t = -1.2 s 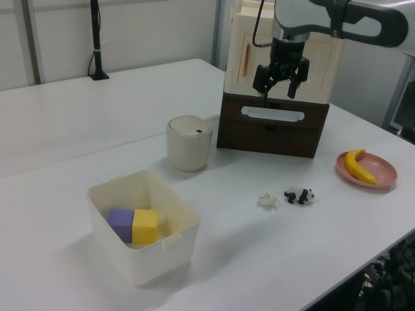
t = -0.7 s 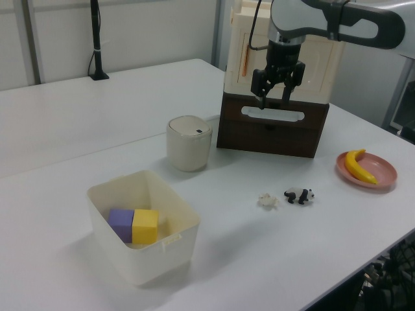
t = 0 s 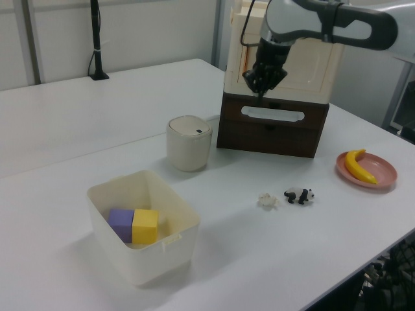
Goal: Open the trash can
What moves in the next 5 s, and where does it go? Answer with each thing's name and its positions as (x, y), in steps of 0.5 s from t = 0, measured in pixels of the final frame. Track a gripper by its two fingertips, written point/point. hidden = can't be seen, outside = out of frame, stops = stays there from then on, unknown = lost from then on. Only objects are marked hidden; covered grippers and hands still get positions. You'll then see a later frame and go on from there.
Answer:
gripper: (256, 103)/(256, 103) (227, 108)/(226, 108) (210, 117)/(209, 117) (202, 125)/(201, 125) (201, 129)/(201, 129) (200, 131)/(200, 131) (200, 121)/(200, 121) (230, 103)/(218, 108) (280, 89)/(256, 96) (285, 90)/(258, 94) unknown

